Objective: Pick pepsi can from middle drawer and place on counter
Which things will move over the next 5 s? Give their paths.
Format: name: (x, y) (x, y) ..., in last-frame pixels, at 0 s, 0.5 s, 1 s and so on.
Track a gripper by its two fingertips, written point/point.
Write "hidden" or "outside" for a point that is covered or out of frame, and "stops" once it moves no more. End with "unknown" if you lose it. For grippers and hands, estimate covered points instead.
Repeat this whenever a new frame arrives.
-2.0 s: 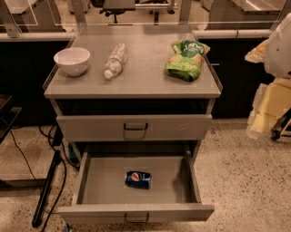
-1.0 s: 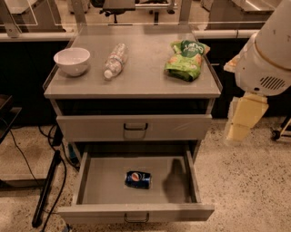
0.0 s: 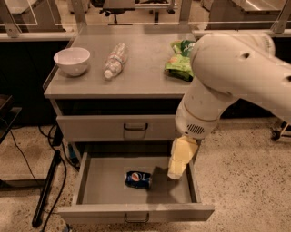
robot gripper: (173, 177)/(180, 116) (168, 180)/(176, 124) (162, 181)/(172, 129) (156, 180)/(169, 133) (149, 184)/(163, 140) (144, 188)/(158, 147) (140, 191)/(155, 151) (140, 190)/(156, 153) (141, 187)/(158, 153) (138, 188)/(155, 155) (130, 190)/(145, 160)

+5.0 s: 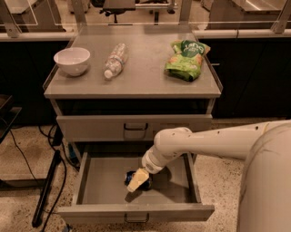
robot gripper: (130, 190)/(145, 160) (131, 191)/(146, 161) (129, 192)/(145, 163) (128, 193)/(143, 164) (126, 194)/(142, 166) (125, 195)/(141, 168) (126, 194)/(140, 168) (129, 192)/(143, 167) (132, 190)/(143, 168) (136, 184)/(142, 172) (136, 183)/(142, 173)

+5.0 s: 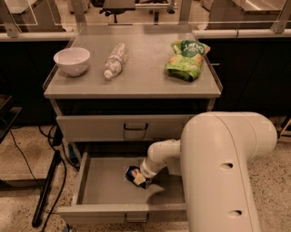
blue pepsi can: (139, 177) (139, 177) (139, 178) (144, 177) (146, 175) (146, 174) (150, 170) (149, 169) (154, 160) (159, 150) (159, 145)
robot gripper: (136, 183)/(142, 173) (136, 183)/(142, 173) (136, 184)/(142, 173) (141, 184)/(147, 172) (143, 183)/(149, 171) (144, 182)/(150, 169) (147, 179)/(153, 166) (147, 177)/(153, 165) (151, 169)/(158, 156) (156, 159)/(162, 146) (156, 154)/(162, 140)

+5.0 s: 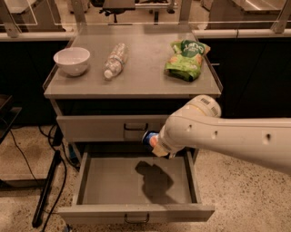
blue pepsi can: (159, 145) (161, 130) (164, 122) (160, 111) (159, 107) (160, 93) (160, 79) (155, 77) (151, 75) (147, 73) (146, 72)
robot gripper: (156, 154)/(162, 140) (158, 141)/(165, 126) (161, 133)/(168, 118) (158, 122)/(165, 106) (157, 118)/(164, 102) (157, 104)/(165, 88) (157, 90)/(164, 74) (153, 87)/(160, 72) (149, 84)/(156, 69) (146, 82)/(152, 67) (145, 81)/(151, 66)

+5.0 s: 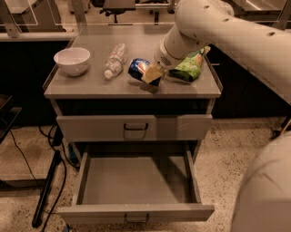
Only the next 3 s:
robot gripper: (145, 81)/(151, 66) (144, 80)/(151, 66) (144, 81)/(151, 67) (145, 81)/(151, 67) (145, 81)/(151, 68) (145, 83)/(154, 64) (143, 91)/(158, 57)

